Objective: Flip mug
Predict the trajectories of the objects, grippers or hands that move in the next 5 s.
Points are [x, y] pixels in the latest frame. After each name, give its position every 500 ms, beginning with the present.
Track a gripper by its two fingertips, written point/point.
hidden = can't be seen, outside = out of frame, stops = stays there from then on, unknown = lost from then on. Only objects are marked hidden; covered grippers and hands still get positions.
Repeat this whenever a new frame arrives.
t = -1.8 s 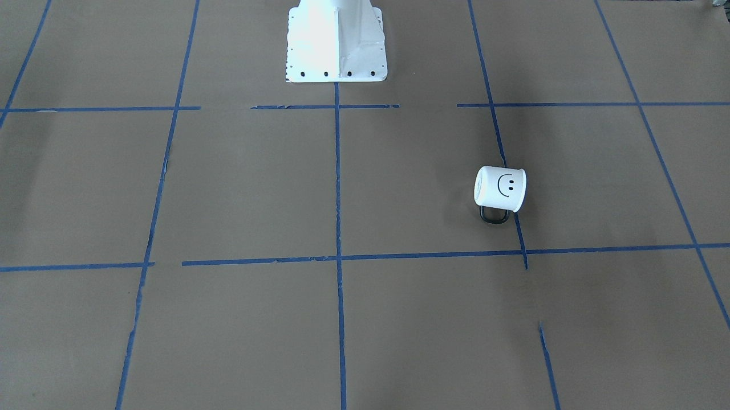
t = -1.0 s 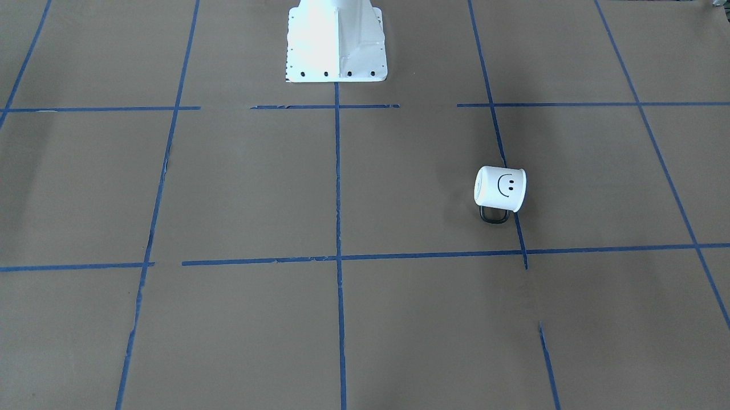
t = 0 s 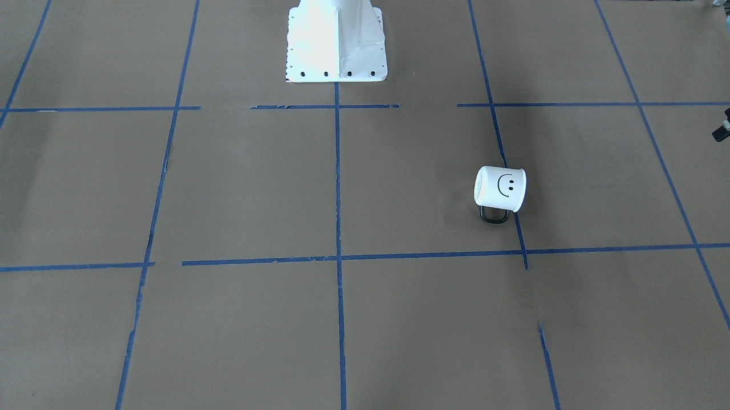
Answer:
robot's left gripper: outside/[718, 138] [682, 159]/[653, 155] [634, 177]/[613, 173] [569, 203]/[556, 200] [554, 198]/[546, 190] [547, 183]/[543, 171] [541, 188]/[538, 176] [529, 192]/[525, 180] [515, 190]/[510, 177] [505, 185]/[500, 172] [496, 183]/[492, 173]

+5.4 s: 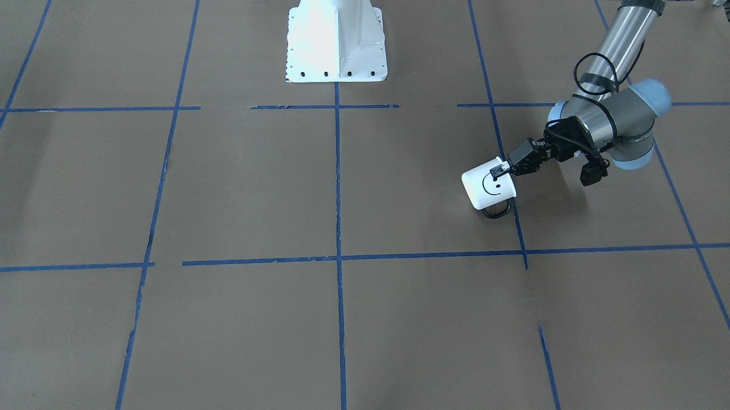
white smiley mug with black handle: [488, 186] [472, 183] [457, 181] [435, 183] [395, 198] [372, 204] [351, 208] [344, 205] [344, 197] [344, 190] [342, 182]
robot's left gripper: [491, 177]/[491, 176] [485, 168]/[485, 167] [471, 165]/[470, 164] [437, 176]/[437, 175] [392, 193]/[391, 193] [358, 201]/[356, 201] [334, 205]/[332, 206] [332, 210]/[330, 211] [329, 201]/[327, 203] [328, 195]/[325, 196] [325, 188]/[323, 190]

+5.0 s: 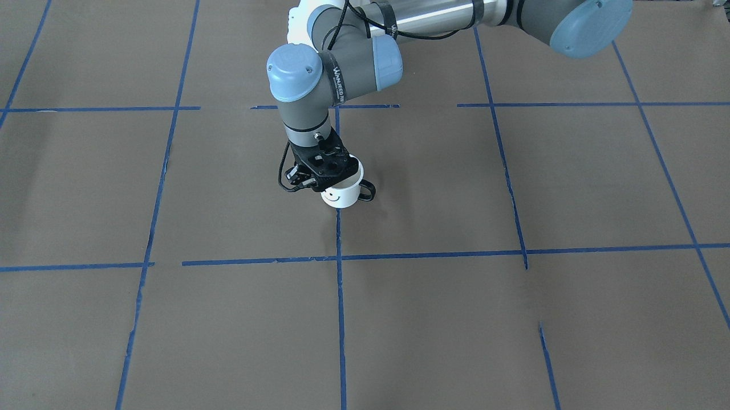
robot's left gripper: [325, 189]/[323, 190] [324, 187]/[322, 188] [325, 186]/[322, 187] [329, 180]/[314, 187] [337, 162]/[298, 175] [388, 153]/[345, 159] [484, 154]/[437, 154] [597, 144]/[547, 140] [715, 122]/[667, 113] outside outside

